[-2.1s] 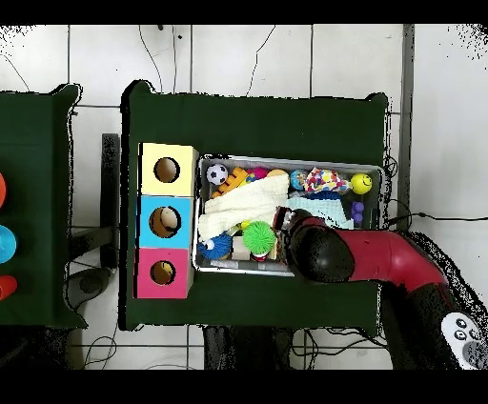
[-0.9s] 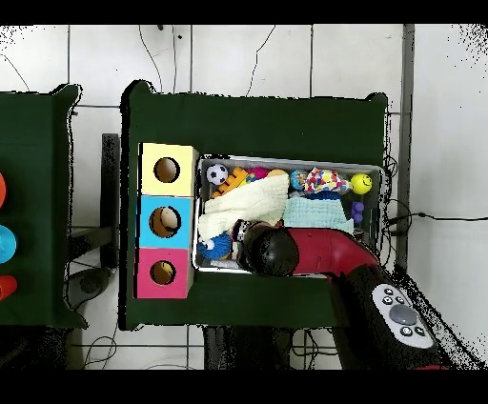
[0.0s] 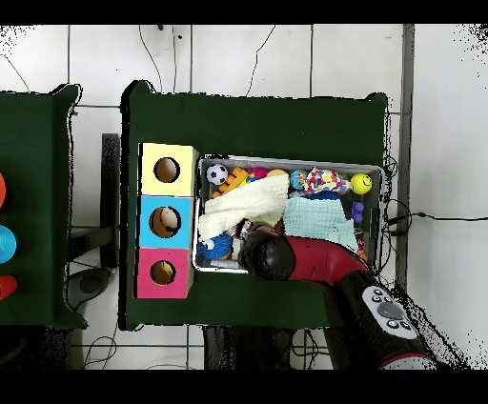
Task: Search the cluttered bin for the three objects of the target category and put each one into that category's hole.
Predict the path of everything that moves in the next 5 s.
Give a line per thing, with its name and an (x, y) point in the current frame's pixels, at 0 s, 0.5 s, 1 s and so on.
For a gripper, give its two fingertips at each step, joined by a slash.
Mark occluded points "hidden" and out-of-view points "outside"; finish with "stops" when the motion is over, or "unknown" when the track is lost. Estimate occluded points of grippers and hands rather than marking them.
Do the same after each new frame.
cream cloth: (244, 204) (244, 204) (244, 204) (244, 204) (245, 204) (246, 204) (248, 203) (250, 203) (258, 204) (271, 205) (290, 206)
gripper: (247, 223)/(261, 227) (251, 216)/(265, 222) (244, 211)/(257, 218) (234, 210)/(247, 216) (235, 210)/(247, 216) (238, 207)/(250, 214) (243, 203)/(247, 205) (249, 204)/(249, 204) (259, 210)/(259, 210) (276, 212)/(276, 212) (300, 212)/(300, 212)

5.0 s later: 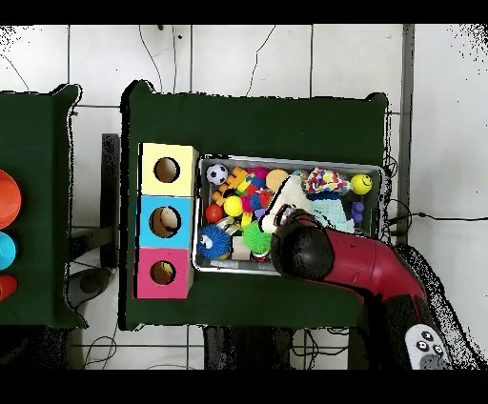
cream cloth: (287, 206) (317, 213) (346, 224) (342, 226) (335, 222) stops
gripper: (297, 212)/(297, 212) (329, 212)/(329, 212) (357, 222)/(357, 222) (354, 229)/(354, 229) (342, 223)/(345, 224) (331, 217)/(346, 223) (320, 222)/(334, 228) (293, 226)/(308, 231) (264, 227)/(279, 230) (247, 232)/(261, 236) (239, 250)/(253, 254)

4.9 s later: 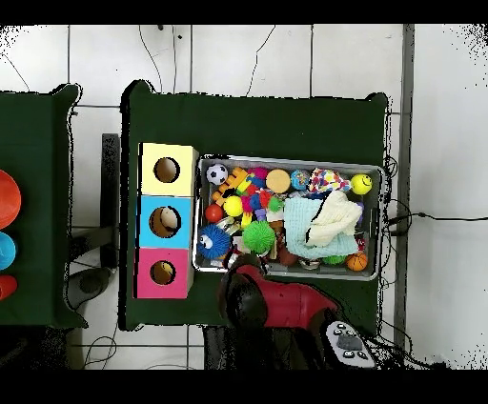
gripper: (241, 246)/(255, 250) (230, 263)/(244, 267) (225, 260)/(238, 265) (225, 259)/(238, 264) (226, 256)/(239, 263) (221, 254)/(234, 262) (223, 249)/(236, 256) (230, 239)/(242, 246) (237, 223)/(249, 231) (241, 209)/(253, 217) (246, 207)/(258, 213)

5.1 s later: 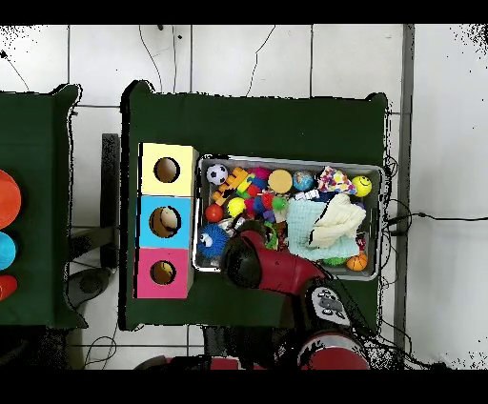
cream cloth: (338, 221) (338, 221) (339, 221) (341, 222) (343, 221) (345, 219) (347, 217) (348, 217) (348, 217) (350, 218) (356, 218)
light blue cloth: (321, 230) (322, 230) (324, 231) (324, 231) (323, 230) (323, 230) (323, 229) (323, 229) (322, 229) (325, 228) (331, 228)
gripper: (250, 212)/(262, 218) (274, 226)/(287, 232) (292, 234)/(306, 240) (298, 235)/(313, 241) (307, 229)/(321, 235) (310, 222)/(325, 228) (310, 212)/(324, 218) (312, 205)/(326, 210) (309, 214)/(323, 217) (318, 224)/(333, 228) (331, 225)/(345, 229)

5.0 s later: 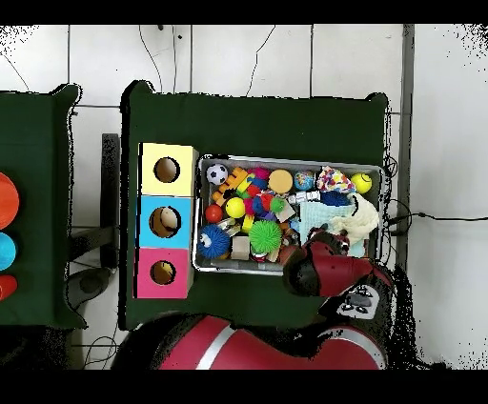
cream cloth: (355, 219) (356, 216) (355, 214) (349, 215) (333, 221) (311, 232) (279, 244) (255, 254) (250, 254) (261, 240) (262, 234)
light blue cloth: (331, 228) (332, 226) (334, 223) (326, 221) (314, 233) (291, 244) (252, 253) (226, 259) (220, 257) (230, 240) (230, 233)
gripper: (331, 225)/(345, 229) (333, 219)/(338, 220) (336, 216)/(336, 216) (328, 220)/(328, 220) (311, 236)/(311, 236) (283, 250)/(283, 250) (245, 267)/(245, 267) (219, 280)/(219, 280) (219, 275)/(219, 275) (248, 231)/(248, 231) (248, 228)/(248, 228)

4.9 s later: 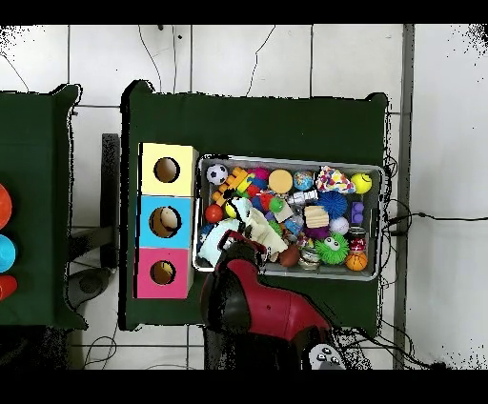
cream cloth: (262, 235) (262, 233) (261, 233) (258, 232) (253, 234) stops
gripper: (249, 225)/(249, 225) (246, 231)/(246, 231) (238, 230)/(251, 236) (250, 227)/(264, 234) (265, 233)/(279, 242) (267, 234)/(280, 241) (265, 231)/(278, 237) (271, 218)/(285, 225) (284, 210)/(297, 216) (286, 217)/(299, 222) (285, 234)/(298, 239)

